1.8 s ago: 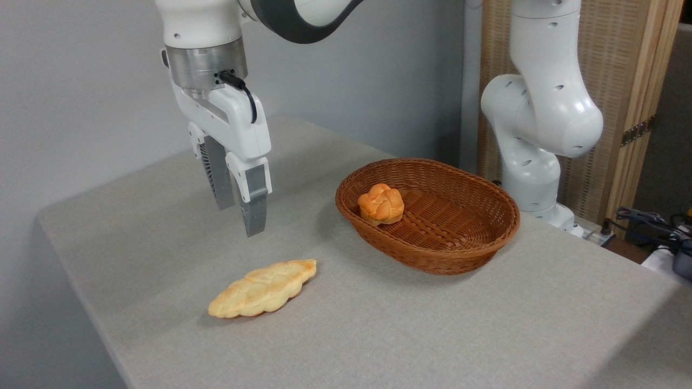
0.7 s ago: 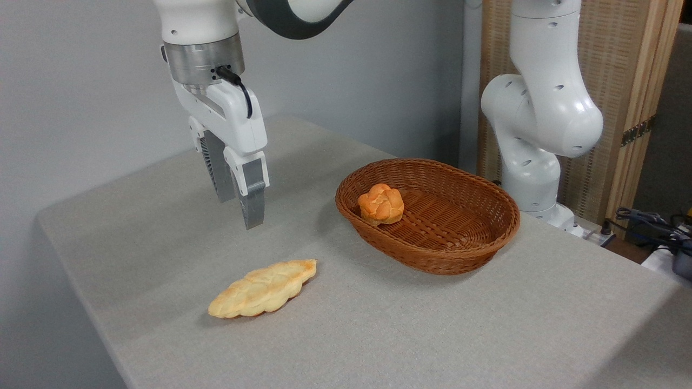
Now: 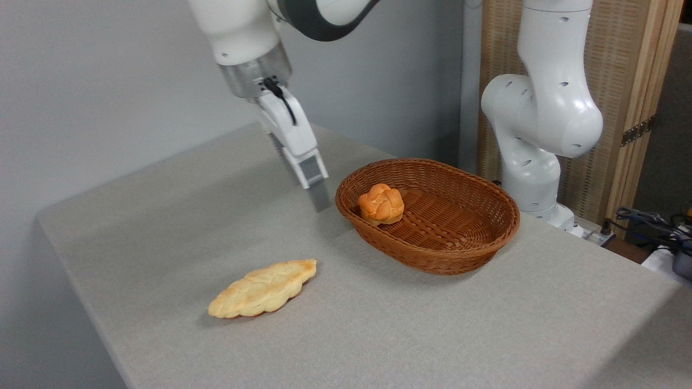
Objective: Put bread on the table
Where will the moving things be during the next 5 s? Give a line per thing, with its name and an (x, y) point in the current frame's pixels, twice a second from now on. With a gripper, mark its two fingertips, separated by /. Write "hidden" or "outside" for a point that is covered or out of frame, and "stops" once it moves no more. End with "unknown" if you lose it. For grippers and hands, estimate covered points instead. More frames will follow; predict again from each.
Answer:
round orange bread roll: (381, 204) (381, 204) (379, 201) (378, 198) (378, 198) (378, 200) (357, 191) (335, 181) (272, 204) (248, 218) (242, 223)
robot gripper: (322, 209)/(304, 186) (367, 211)/(353, 189) (393, 210)/(382, 190) (391, 213)/(383, 190) (388, 212)/(384, 192) (385, 207)/(383, 195) (365, 197)/(361, 187) (343, 187)/(338, 177) (280, 210)/(274, 199) (256, 223)/(251, 212) (250, 229)/(246, 218)

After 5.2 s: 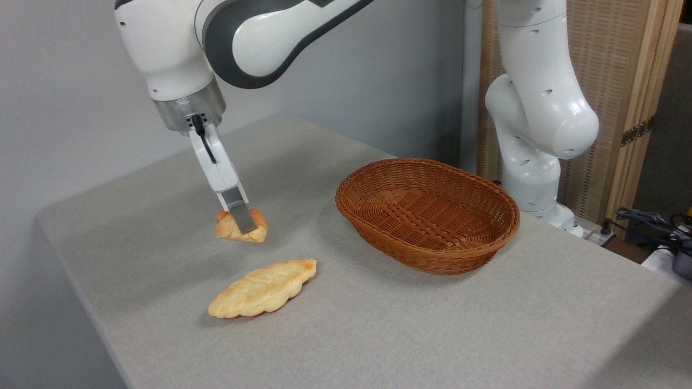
round orange bread roll: (241, 225) (234, 257) (228, 267) stops
robot gripper: (249, 230)/(244, 219) (238, 244)/(232, 220) (229, 244)/(220, 217) (221, 237)/(200, 211) (236, 231)/(210, 205) (238, 230)/(211, 204) (239, 229)/(212, 203) (241, 229)/(214, 203) (247, 228)/(219, 202) stops

